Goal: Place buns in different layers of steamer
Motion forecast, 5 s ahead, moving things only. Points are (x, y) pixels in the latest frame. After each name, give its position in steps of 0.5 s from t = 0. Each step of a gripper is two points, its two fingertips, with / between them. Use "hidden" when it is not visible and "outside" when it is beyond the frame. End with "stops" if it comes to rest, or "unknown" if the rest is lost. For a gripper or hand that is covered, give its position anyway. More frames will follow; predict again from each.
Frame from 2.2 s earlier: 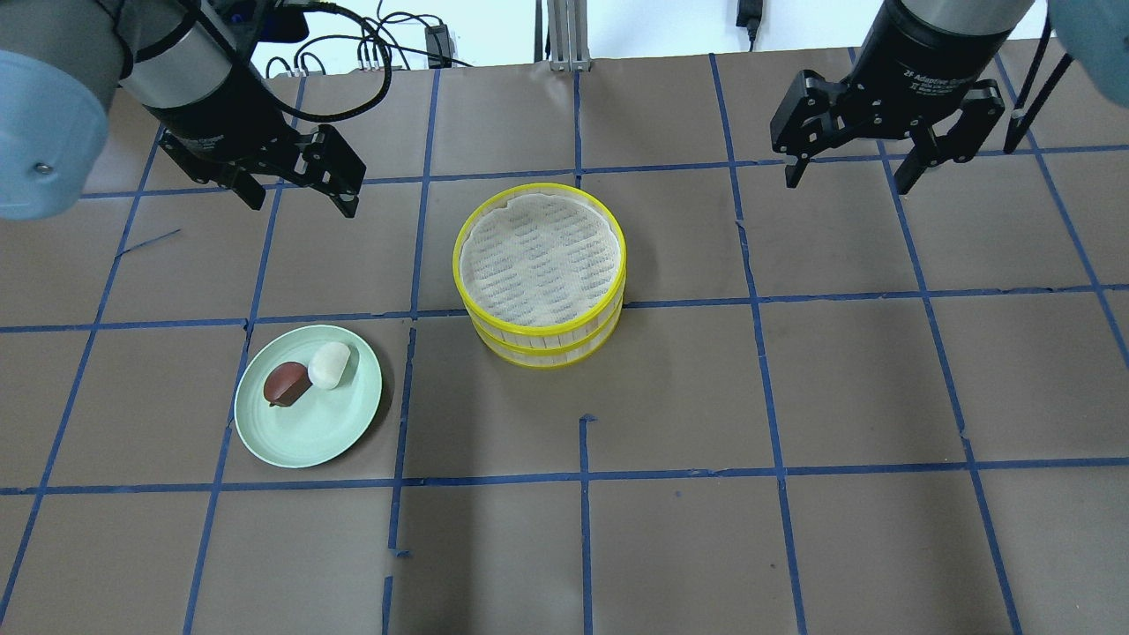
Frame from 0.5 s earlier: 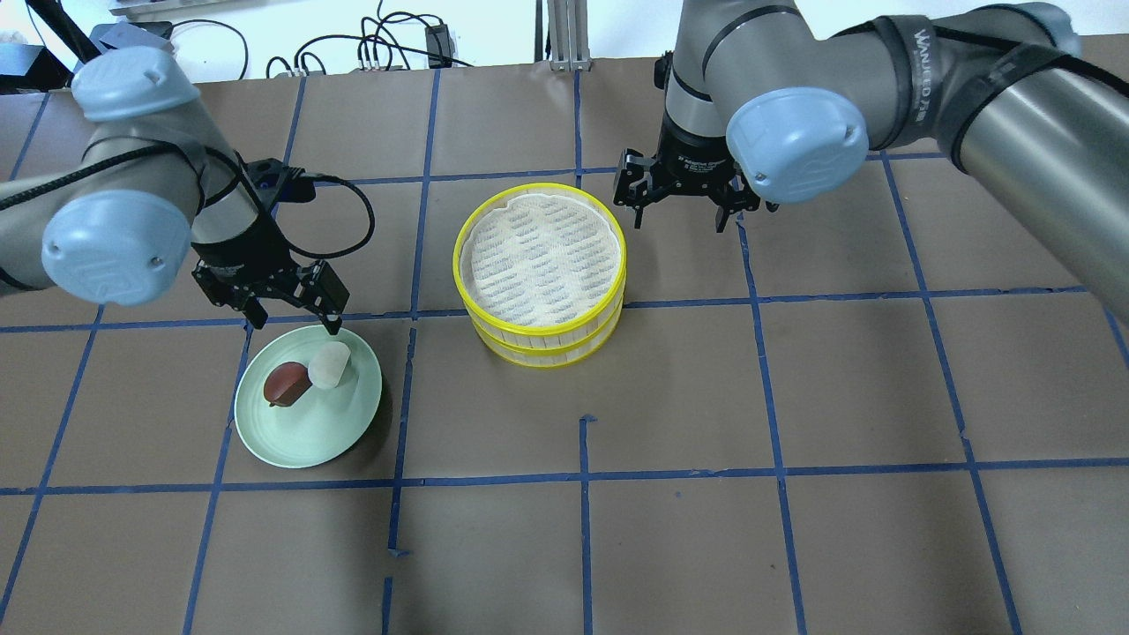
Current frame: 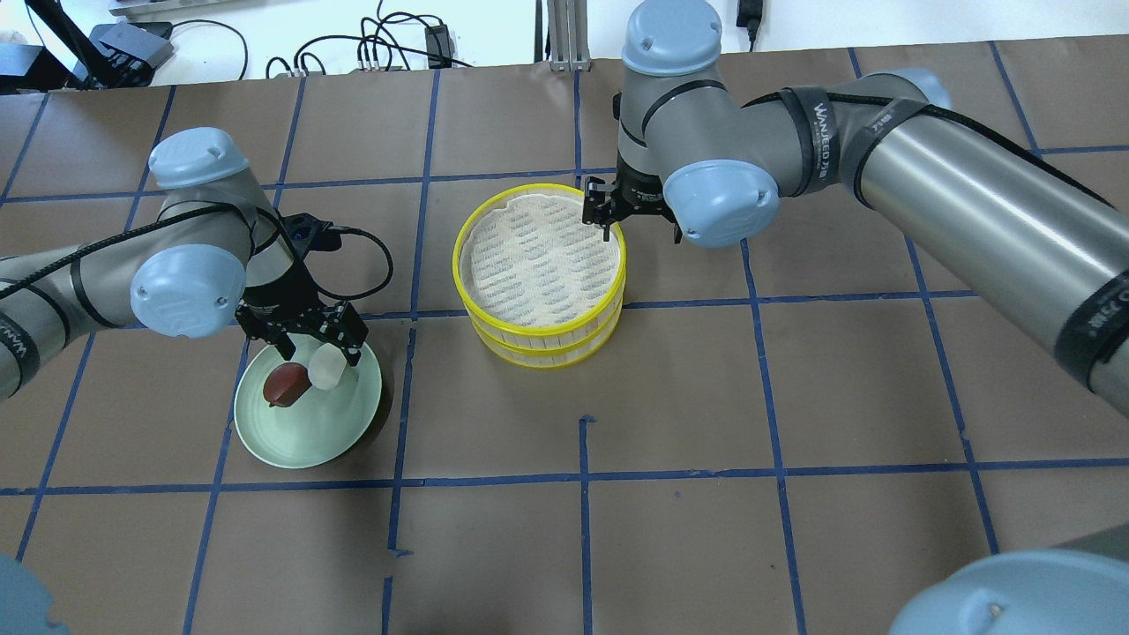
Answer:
white bun: (328, 365) (329, 368) (322, 319) (336, 258) (415, 242) (498, 243) (562, 257) hidden hidden hidden hidden
yellow steamer layer with cloth liner: (540, 266) (540, 266) (543, 262) (575, 248) (676, 214) (766, 202) (779, 207) (703, 215) (599, 224) (564, 240) (549, 254)
robot's left gripper: (294, 356)/(354, 361) (308, 359)/(350, 363) (315, 327)/(320, 328) (326, 245)/(329, 245) (395, 235)/(398, 234) (506, 237)/(511, 237) (488, 240)/(544, 231) (403, 235)/(466, 232) (283, 323)/(341, 328) (252, 359)/(309, 364) (255, 374)/(309, 379)
robot's right gripper: (611, 232)/(676, 235) (608, 250)/(653, 253) (628, 260)/(636, 261) (637, 244)/(644, 245) (750, 203)/(757, 203) (867, 193)/(874, 193) (874, 199)/(882, 199) (807, 209)/(814, 210) (683, 226)/(689, 227) (633, 253)/(639, 254) (631, 261)/(636, 262)

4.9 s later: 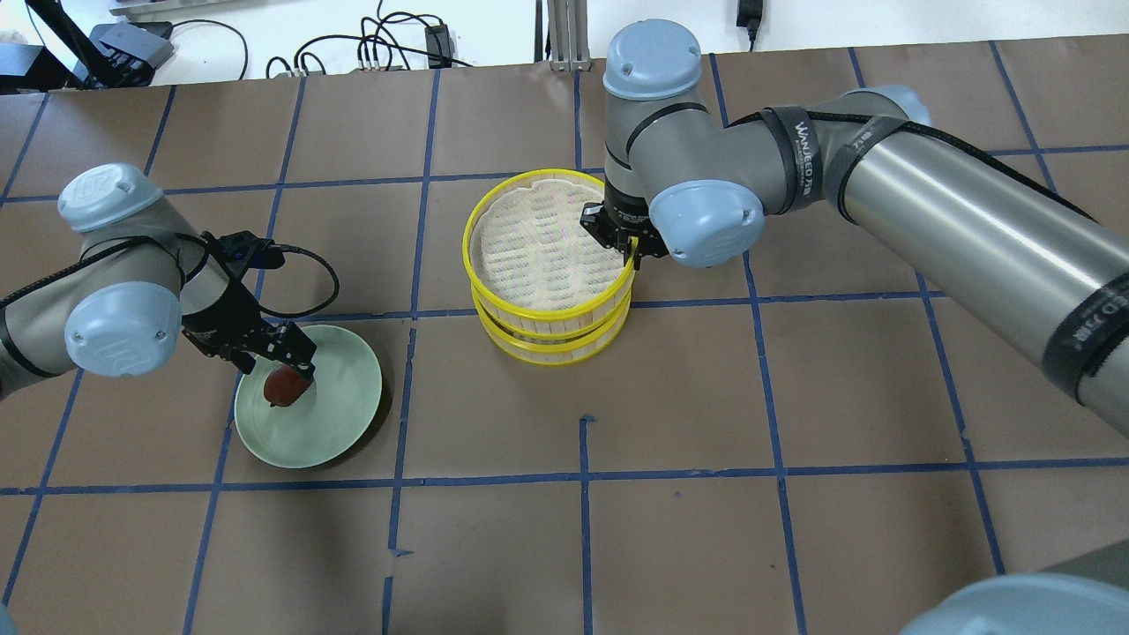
brown bun: (288, 383) (297, 383) (291, 339) (238, 243) (246, 216) (267, 210) (274, 209) (280, 208) (280, 209) (280, 210) (292, 209)
robot's left gripper: (254, 370)/(310, 375) (269, 388)/(307, 392) (283, 347)/(289, 348) (226, 253)/(231, 254) (230, 223)/(235, 224) (253, 218)/(258, 219) (264, 216)/(269, 218) stops

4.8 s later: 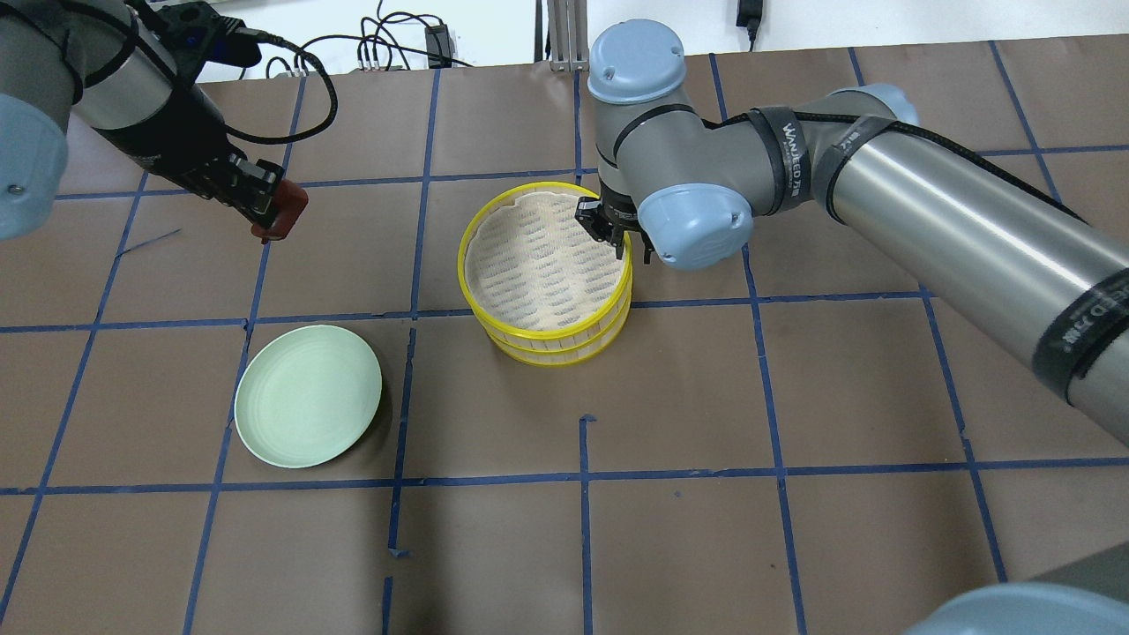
brown bun: (280, 210) (312, 206) (364, 194) (347, 194) (335, 194) (386, 184) (512, 176) (574, 178) (588, 216) (565, 273) (542, 302)
yellow steamer layer with cloth liner: (545, 266) (551, 266) (553, 266) (565, 263) (575, 261) stops
yellow slatted steamer layer: (550, 288) (556, 288) (558, 287) (569, 284) stops
robot's left gripper: (265, 219)/(270, 220) (300, 214)/(305, 215) (352, 202)/(357, 203) (338, 203)/(343, 204) (318, 201)/(323, 202) (363, 196)/(368, 197) (509, 175)/(514, 176) (544, 179)/(575, 183) (524, 174)/(592, 183) (521, 169)/(591, 179) (423, 177)/(497, 185)
robot's right gripper: (623, 252)/(648, 256) (627, 245)/(651, 249) (627, 237)/(651, 241) (650, 213)/(675, 217) (720, 172)/(752, 178) (789, 151)/(834, 158) (813, 173)/(917, 164) (805, 183)/(904, 172) stops

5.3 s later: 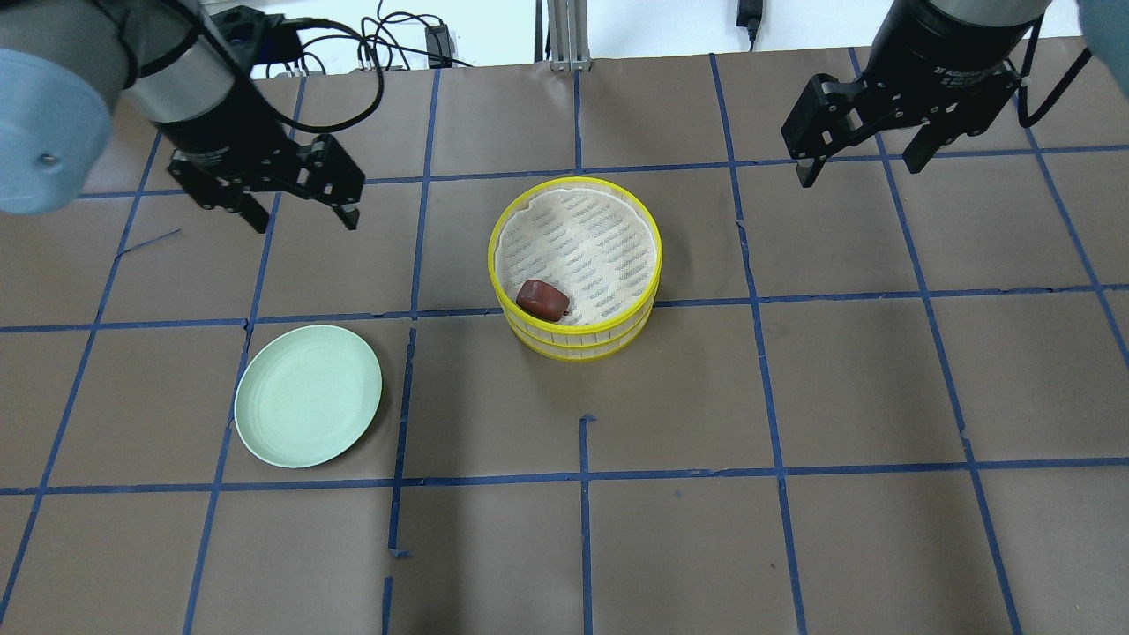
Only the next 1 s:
robot's left gripper: (280, 224)/(362, 221) (218, 243)/(304, 236) (234, 240)/(318, 234)
robot's right gripper: (805, 178)/(904, 167) (806, 160)/(907, 154) (806, 153)/(908, 149)

